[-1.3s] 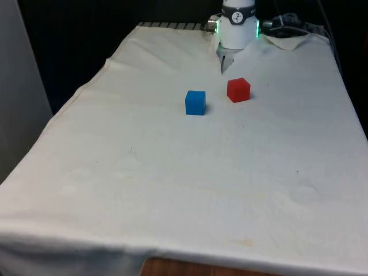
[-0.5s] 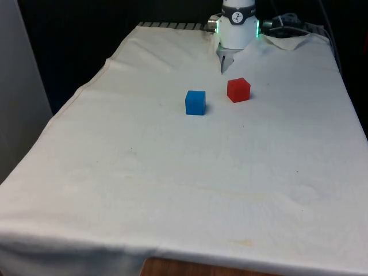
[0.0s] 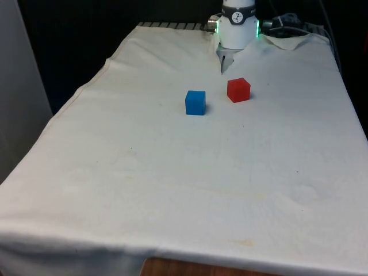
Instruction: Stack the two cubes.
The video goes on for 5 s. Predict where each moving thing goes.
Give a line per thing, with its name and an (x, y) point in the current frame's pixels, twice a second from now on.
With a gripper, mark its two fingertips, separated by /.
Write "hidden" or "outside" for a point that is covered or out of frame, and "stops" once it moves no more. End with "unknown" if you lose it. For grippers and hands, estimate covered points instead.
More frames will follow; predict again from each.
robot gripper: outside outside outside (220, 32)/(258, 31) (220, 43)/(257, 41) (220, 57)/(255, 55) (221, 70)/(254, 68) (223, 80)/(251, 77) (225, 89)/(248, 86) (226, 92)/(246, 89) (226, 88)/(247, 86)

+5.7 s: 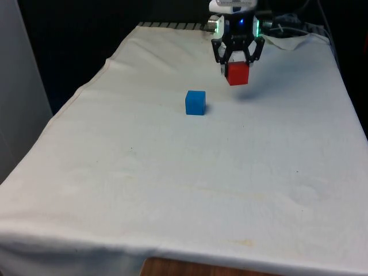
red cube: (237, 73) (237, 62) (234, 57) (223, 58) (209, 63) (197, 68) (192, 71) (190, 75) (189, 79) (189, 83) (189, 86)
robot gripper: (226, 76)/(248, 74) (226, 65)/(248, 63) (222, 61)/(245, 59) (211, 62)/(235, 60) (197, 66)/(221, 66) (185, 71)/(208, 71) (180, 74)/(203, 75) (179, 78)/(201, 79) (179, 81)/(201, 83) (178, 85)/(200, 86) (178, 88)/(200, 89)

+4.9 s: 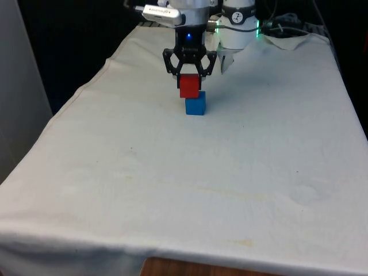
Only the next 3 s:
robot gripper: (178, 88)/(200, 89) (179, 88)/(201, 90) (180, 88)/(202, 89) (180, 89)/(202, 90) (175, 86)/(206, 88) (173, 80)/(209, 82) (173, 71)/(209, 73)

